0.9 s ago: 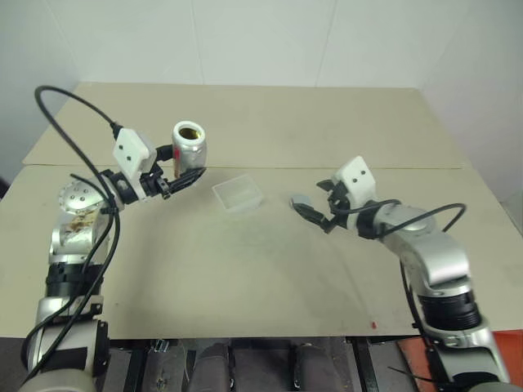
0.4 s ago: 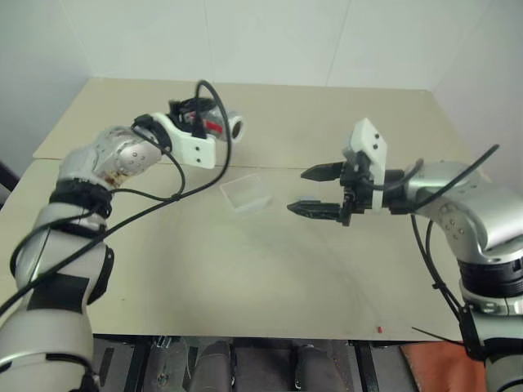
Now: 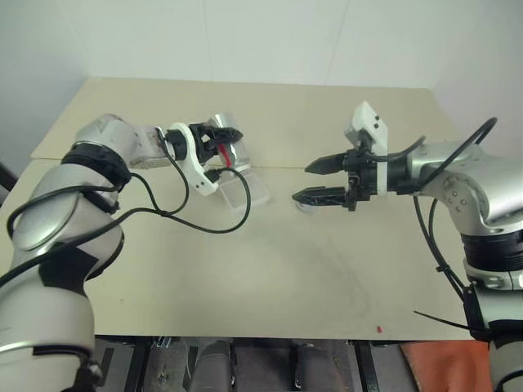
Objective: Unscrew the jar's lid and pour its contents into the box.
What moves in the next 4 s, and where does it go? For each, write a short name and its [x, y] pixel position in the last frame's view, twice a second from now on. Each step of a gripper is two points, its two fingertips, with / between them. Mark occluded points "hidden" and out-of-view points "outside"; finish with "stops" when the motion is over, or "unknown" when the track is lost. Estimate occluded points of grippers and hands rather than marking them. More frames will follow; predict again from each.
silver can-shaped jar with red stripe: [230, 143] [235, 154] [209, 153] [186, 162] [184, 175] [179, 189] stops
left gripper: [243, 136]/[235, 151] [249, 149]/[240, 162] [210, 147]/[220, 162] [175, 157]/[201, 171] [170, 172]/[204, 185] [163, 189]/[205, 201] [156, 192]/[185, 213] [148, 194]/[165, 225] [138, 195]/[148, 234]
right gripper: [304, 170]/[292, 196] [305, 167]/[291, 194] [307, 167]/[292, 189] [311, 165]/[294, 185] [312, 165]/[294, 185] [313, 165]/[294, 185] [324, 178]/[308, 202] [335, 191]/[321, 219] [346, 200]/[334, 231]

